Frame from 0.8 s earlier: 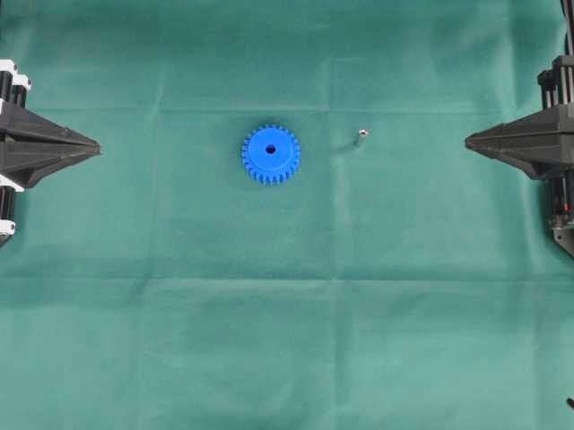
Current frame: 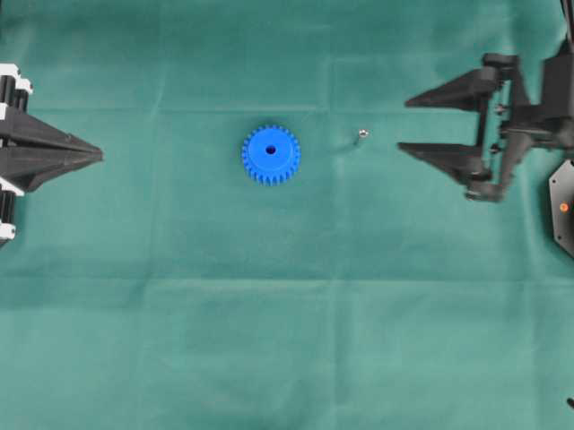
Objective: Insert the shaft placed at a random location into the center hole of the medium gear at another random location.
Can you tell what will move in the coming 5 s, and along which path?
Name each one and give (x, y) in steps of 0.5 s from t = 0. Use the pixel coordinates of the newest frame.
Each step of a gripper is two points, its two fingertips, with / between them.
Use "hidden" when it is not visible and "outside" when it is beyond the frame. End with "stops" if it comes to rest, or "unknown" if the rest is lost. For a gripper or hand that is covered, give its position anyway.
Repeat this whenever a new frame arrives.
small metal shaft: (361, 138) (361, 138) (361, 138) (361, 137) (360, 134) (361, 125) (352, 123) (326, 127) (293, 131) (266, 135) (268, 140)
robot's left gripper: (73, 138)/(72, 144) (75, 125)/(74, 131) (80, 115)/(79, 121) (81, 114)/(80, 121) (82, 115)/(82, 121) (83, 116)/(82, 122) (84, 116)/(84, 123) stops
robot's right gripper: (392, 149)/(399, 94) (357, 143)/(369, 95) (353, 149)/(365, 103) (355, 133)/(358, 119) (355, 133)/(356, 126) (355, 116)/(357, 109) (353, 117)/(355, 109) (303, 129)/(304, 121) (258, 133)/(259, 124) stops

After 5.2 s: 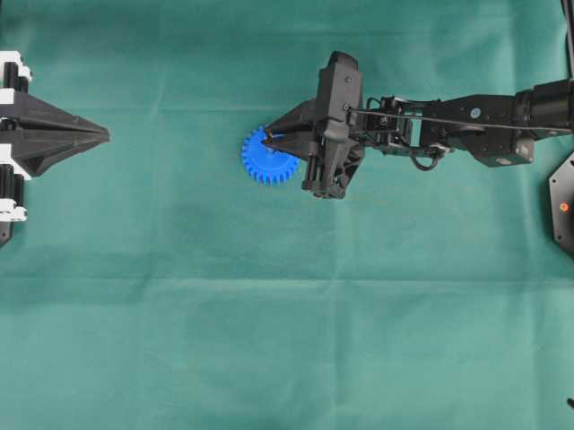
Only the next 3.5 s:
robot's right gripper: (258, 139)/(260, 131) (260, 144)/(261, 136) (262, 149)/(263, 142) (260, 149)/(262, 142) (256, 167)/(263, 125) (252, 160)/(262, 108) (268, 150)/(278, 93) (307, 155)/(315, 98)

